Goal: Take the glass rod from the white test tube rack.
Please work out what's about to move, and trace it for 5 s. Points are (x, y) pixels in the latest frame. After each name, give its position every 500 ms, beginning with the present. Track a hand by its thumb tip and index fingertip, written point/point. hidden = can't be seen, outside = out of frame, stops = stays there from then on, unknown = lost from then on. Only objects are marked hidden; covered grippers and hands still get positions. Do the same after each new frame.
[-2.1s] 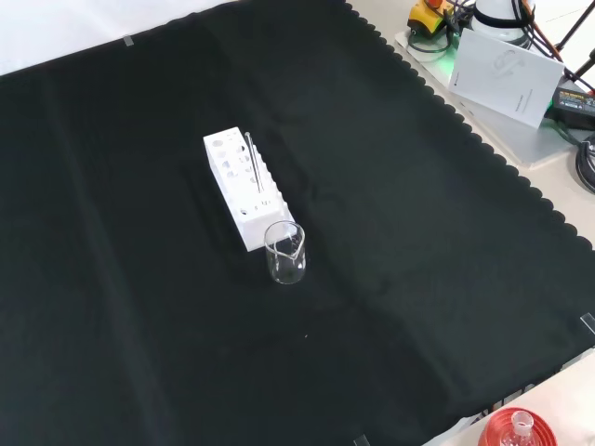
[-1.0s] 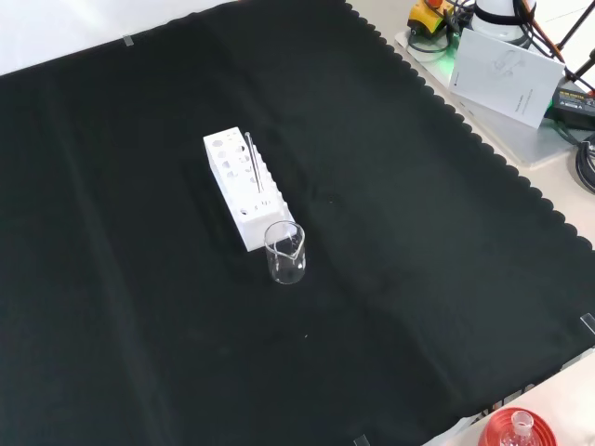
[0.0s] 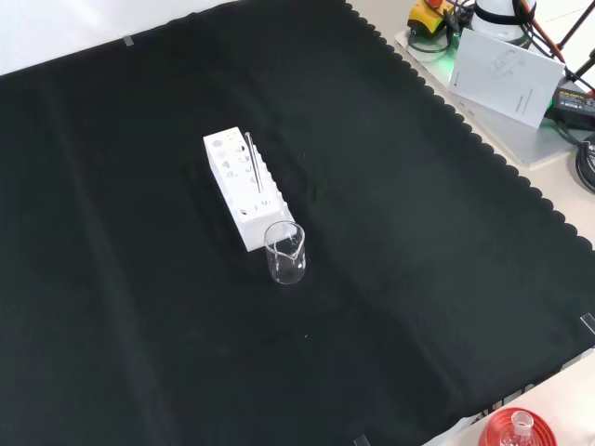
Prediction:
white five-fingered robot hand: outside outside outside outside outside outside outside outside (319, 38)/(244, 29) (314, 59)/(241, 56) (308, 80)/(237, 83)

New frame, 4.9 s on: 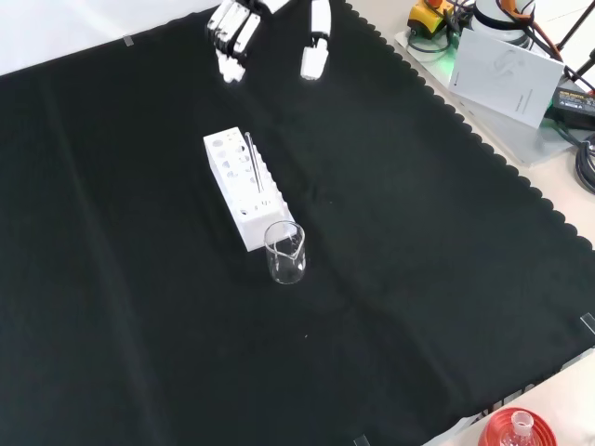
white five-fingered robot hand: (310, 75)/(238, 77) (300, 100)/(231, 108) (289, 111)/(223, 120) (280, 122)/(214, 131) (270, 130)/(205, 142) (270, 134)/(206, 146) (274, 137)/(211, 148) (278, 139)/(216, 151) (283, 141)/(221, 153) (286, 146)/(230, 159) (283, 146)/(232, 160)

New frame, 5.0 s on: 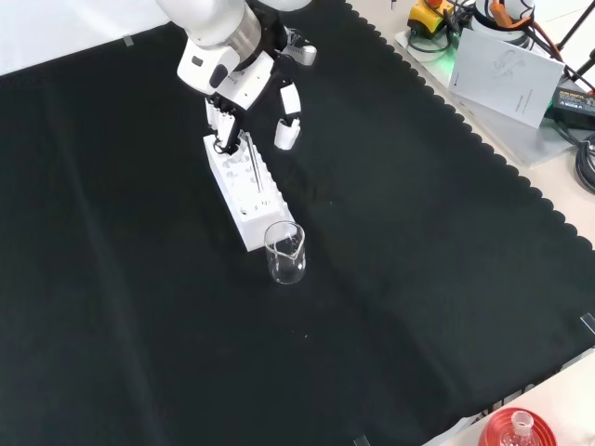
clear glass rod: (258, 181) (258, 181) (258, 181) (258, 181) (258, 181) (258, 181) (258, 181) (258, 179) (258, 177) (258, 172) (259, 159)
white five-fingered robot hand: (283, 146)/(232, 160) (274, 149)/(232, 162) (268, 150)/(233, 161) (264, 148)/(235, 159) (262, 147)/(236, 157) (268, 147)/(238, 159) (270, 150)/(239, 162) (268, 149)/(242, 158) (264, 146)/(245, 152) (261, 141)/(248, 144) (265, 127)/(250, 131)

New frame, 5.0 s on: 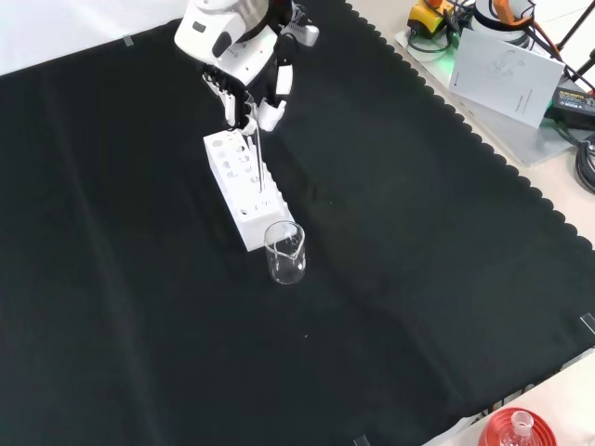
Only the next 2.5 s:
clear glass rod: (259, 159) (264, 142) (276, 129) (286, 124) (296, 125) (306, 125)
white five-fingered robot hand: (265, 127)/(250, 131) (271, 109)/(255, 111) (285, 94)/(267, 98) (296, 88)/(277, 91) (306, 88)/(288, 91) (317, 87)/(298, 91)

